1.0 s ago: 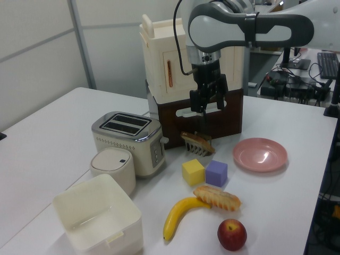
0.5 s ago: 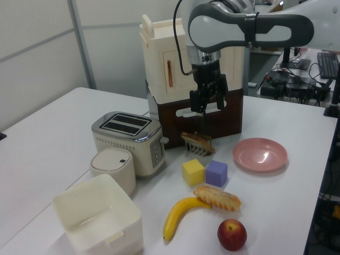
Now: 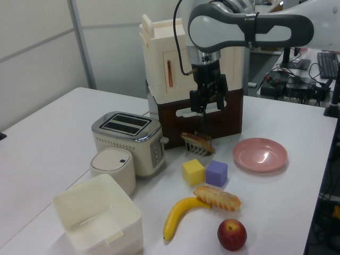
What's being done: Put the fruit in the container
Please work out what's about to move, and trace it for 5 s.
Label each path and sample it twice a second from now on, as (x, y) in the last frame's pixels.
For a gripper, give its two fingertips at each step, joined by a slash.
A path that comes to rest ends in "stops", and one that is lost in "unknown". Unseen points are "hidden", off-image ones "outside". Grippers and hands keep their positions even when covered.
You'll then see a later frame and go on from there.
red apple: (232, 235) (232, 235) (232, 235) (232, 235) (232, 235) (234, 237) (235, 239) (240, 233) (190, 176) (137, 175) (115, 208)
gripper: (221, 111)/(204, 123) (219, 115)/(203, 128) (217, 120)/(201, 134) (214, 152)/(202, 169) (221, 194)/(215, 217) (228, 224)/(225, 249) (231, 229)/(230, 254) (236, 226)/(235, 247) (196, 175)/(189, 192) (139, 162)/(117, 172) (121, 197)/(96, 208)

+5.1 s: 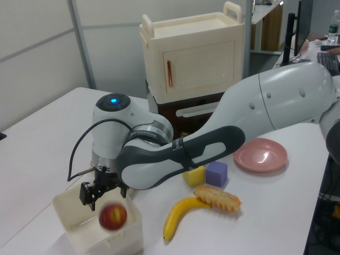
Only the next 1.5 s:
red apple: (113, 216) (123, 231) stops
gripper: (122, 198)/(94, 210) (126, 184)/(98, 198) (175, 140)/(153, 156) (202, 121)/(186, 135)

